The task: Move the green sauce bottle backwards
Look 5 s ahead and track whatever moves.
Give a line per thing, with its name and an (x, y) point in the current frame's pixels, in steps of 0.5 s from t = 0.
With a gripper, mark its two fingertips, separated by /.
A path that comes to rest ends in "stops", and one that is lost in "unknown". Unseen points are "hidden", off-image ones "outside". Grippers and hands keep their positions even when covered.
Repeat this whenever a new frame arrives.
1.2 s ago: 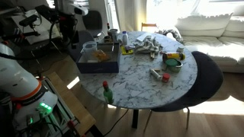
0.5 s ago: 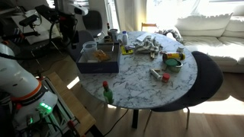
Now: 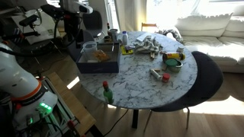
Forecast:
gripper: (79, 48)/(71, 43) (98, 51)/(90, 47) (106, 66)/(96, 61) (109, 73)/(99, 67) (110, 73)/(99, 67) (110, 76)/(99, 70) (111, 81)/(99, 75) (112, 84)/(99, 78) (110, 86)/(100, 82) (110, 86)/(102, 83) (109, 86)/(102, 84)

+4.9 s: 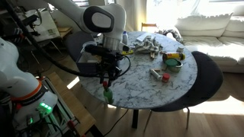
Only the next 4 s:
green sauce bottle with red cap: (108, 94) (108, 94) (114, 85) (121, 76) (128, 74) (134, 72) (140, 71) (142, 71) (142, 71)
gripper: (109, 86)/(102, 83) (108, 86)/(104, 84) (110, 80)/(106, 78) (119, 68)/(116, 67) (123, 60)/(121, 58) (133, 60)/(131, 58) (140, 63)/(139, 60) (143, 64)/(141, 60) (147, 59)/(139, 51)

